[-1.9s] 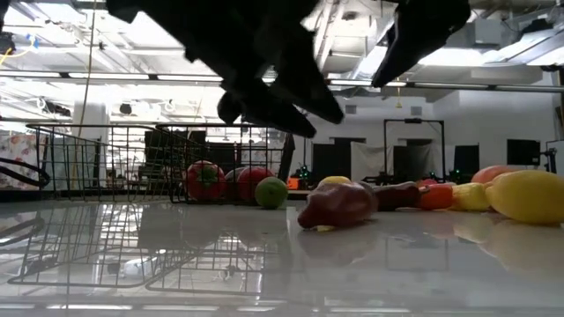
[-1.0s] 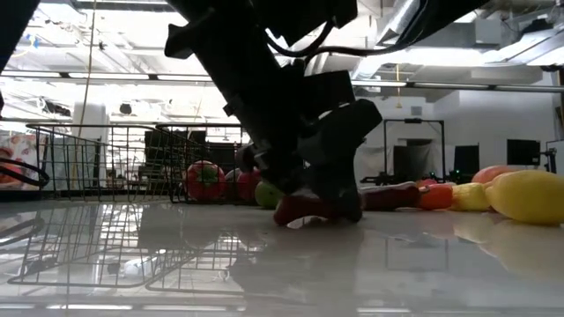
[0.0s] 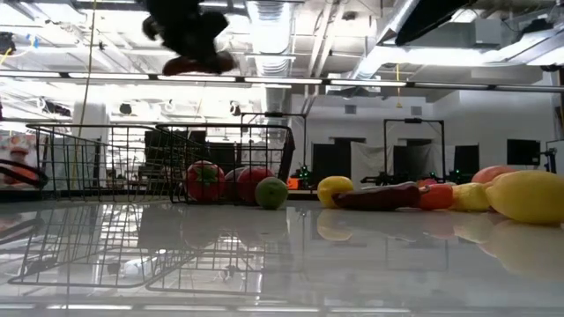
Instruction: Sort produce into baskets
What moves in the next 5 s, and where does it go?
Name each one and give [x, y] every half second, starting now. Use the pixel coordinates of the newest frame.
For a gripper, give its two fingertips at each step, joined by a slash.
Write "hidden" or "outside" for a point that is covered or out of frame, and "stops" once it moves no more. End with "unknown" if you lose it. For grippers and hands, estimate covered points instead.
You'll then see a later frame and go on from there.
reddish sweet potato: [199, 64] [148, 95] [147, 123] [152, 188] [148, 190] stops
long dark purple eggplant: [380, 197] [380, 197] [380, 197] [380, 197] [380, 197] [380, 197] [380, 197] [380, 197] [378, 191] [372, 169] [366, 140]
robot's left gripper: [210, 70]/[221, 74] [152, 100]/[163, 105] [150, 114]/[162, 118] [180, 109]/[196, 110] [237, 85]/[247, 85] [273, 119]/[288, 121] [294, 142]/[319, 141] [295, 136]/[316, 141] [293, 136]/[311, 144] [297, 126]/[307, 140] [310, 101]/[311, 127]
robot's right gripper: [400, 37]/[397, 44] [393, 49]/[392, 53] [377, 77]/[378, 86] [380, 80]/[381, 89] [379, 75]/[381, 85] [378, 92]/[383, 98] [393, 108]/[392, 116] [384, 177]/[379, 176] [392, 208]/[387, 200] [379, 150]/[375, 148] [372, 127]/[366, 127]

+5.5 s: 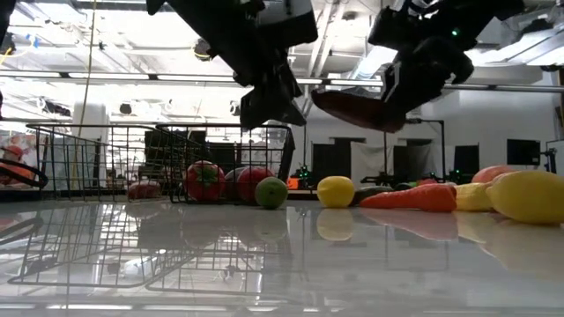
long dark purple eggplant: [360, 110] [358, 98] [358, 94] [350, 96] [301, 101] [209, 96] [150, 161] [125, 188] stops
orange carrot: [413, 198] [413, 198] [413, 198] [413, 198] [413, 198] [413, 198] [413, 198] [413, 198] [413, 198] [413, 198] [382, 137]
yellow lemon: [335, 192] [335, 192] [335, 192] [335, 192] [335, 192] [335, 192] [335, 192] [335, 192] [335, 192] [335, 192] [322, 191]
robot's left gripper: [300, 95]/[304, 121] [338, 86]/[344, 104] [345, 86]/[348, 96] [341, 91]/[344, 100] [296, 93]/[298, 98] [195, 88]/[201, 90] [150, 101]/[163, 104] [212, 73]/[221, 62] [227, 62]/[236, 52] [235, 50]/[240, 36] [264, 73]/[267, 64]
robot's right gripper: [374, 124]/[369, 124] [372, 112]/[366, 114] [374, 108]/[365, 110] [364, 62]/[351, 74] outside/[390, 22] [406, 45]/[405, 64] [405, 57]/[406, 73] [412, 116]/[416, 123] [418, 188]/[423, 185] [421, 207]/[423, 202] [389, 139]/[388, 142]

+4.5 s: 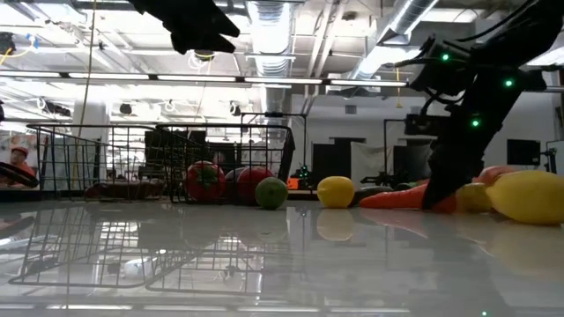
orange carrot: [413, 198] [382, 137] [366, 94] [362, 77] [360, 70] [346, 89] [273, 74] [191, 99] [134, 159] [118, 193] [118, 193]
yellow lemon: [335, 192] [322, 191] [316, 192] [316, 192] [316, 192] [316, 192] [316, 192] [316, 192] [316, 192] [316, 192] [321, 192]
robot's left gripper: [235, 50]/[240, 36] [264, 73]/[267, 64] [315, 70]/[318, 61] [325, 67]/[328, 58] [325, 65]/[326, 62] [313, 79]/[314, 77] [248, 62]/[251, 62] [155, 90]/[160, 91] [140, 97]/[156, 101] [183, 82]/[194, 77] [186, 79]/[194, 72]
robot's right gripper: [421, 207]/[423, 202] [389, 139]/[388, 142] [380, 94]/[376, 101] [375, 74]/[369, 84] [375, 73]/[369, 84] [373, 51]/[364, 70] [399, 61]/[395, 76] [397, 67]/[395, 78] [384, 104]/[382, 111] [326, 159]/[323, 159] [313, 193]/[308, 188]

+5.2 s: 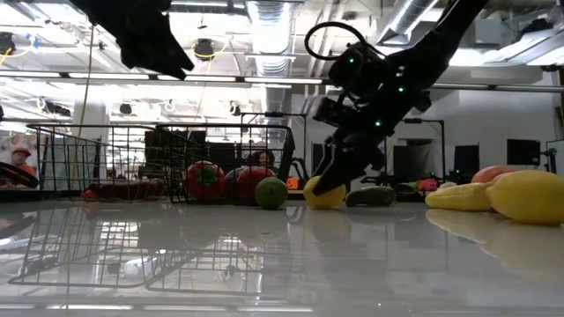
yellow lemon: [324, 192] [331, 138] [335, 68] [336, 23] [331, 11] [328, 12] [326, 15] [323, 20] [311, 32] [276, 83] [236, 143]
robot's left gripper: [186, 78]/[193, 70] [209, 59]/[211, 45] [274, 55]/[282, 26] [301, 44]/outside [309, 27]/outside [313, 37]/outside [322, 41]/outside [325, 35]/[336, 8] [317, 44]/[329, 20] [266, 62]/[279, 53] [231, 102]/[249, 101]
robot's right gripper: [318, 196]/[314, 190] [321, 130]/[318, 131] [326, 55]/[321, 54] [328, 16]/[328, 7] [319, 6]/[321, 0] [318, 2]/outside [316, 3]/outside [315, 8]/outside [318, 13]/outside [335, 32]/[339, 14] [343, 84]/[341, 83]

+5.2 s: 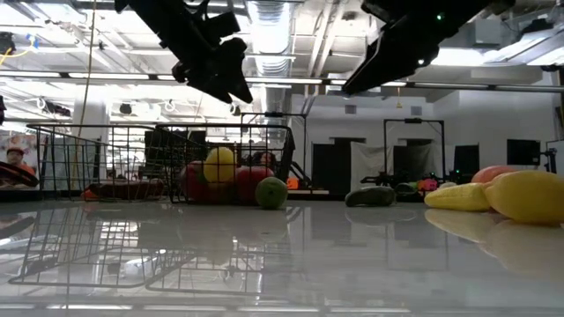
dark green cucumber: [371, 196] [371, 196] [371, 197] [366, 180] [344, 105] [329, 48] [326, 41] [301, 42] [233, 69] [148, 114] [97, 160]
robot's left gripper: [231, 102]/[250, 102] [254, 75]/[270, 68] [255, 71]/[267, 67] [254, 72]/[267, 67] [272, 59]/[278, 57] [313, 28]/[316, 34] [316, 19]/[318, 20] [308, 27]/[310, 28] [215, 38]/[218, 40] [153, 71]/[162, 75] [181, 83]/[195, 85]
robot's right gripper: [347, 90]/[344, 89] [353, 155]/[350, 150] [372, 201]/[364, 189] [372, 192]/[367, 186] [342, 97]/[337, 98] [333, 55]/[326, 61] [330, 49]/[324, 56] [336, 31]/[327, 45] [372, 28]/[363, 46] [360, 54]/[352, 67] [347, 66]/[343, 79]

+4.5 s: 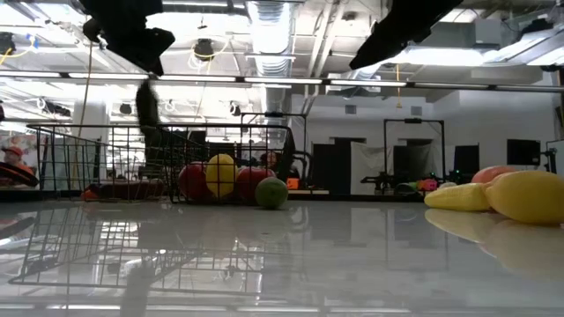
dark green cucumber: [148, 114] [97, 160] [67, 188] stops
green lime: [271, 193] [271, 193] [271, 193] [271, 193] [271, 193] [280, 178] [288, 164] [287, 148] [248, 124] hidden hidden
robot's left gripper: [153, 71]/[162, 75] [181, 83]/[195, 85] [248, 102]/[251, 103] [286, 128]/[265, 143] [293, 146]/[259, 164] [287, 188]/[247, 201] [285, 192]/[261, 201] [309, 122]/[295, 132] [244, 112]/[243, 114] [240, 130]/[245, 135] [243, 124]/[248, 132]
robot's right gripper: [360, 54]/[352, 67] [347, 66]/[343, 79] [351, 115]/[349, 119] [379, 57]/[378, 71] [383, 42]/[382, 60] [386, 33]/[386, 51] [386, 33]/[385, 50] [387, 29]/[387, 46] [405, 95]/[408, 100] [414, 165]/[424, 162] [428, 184]/[445, 179]

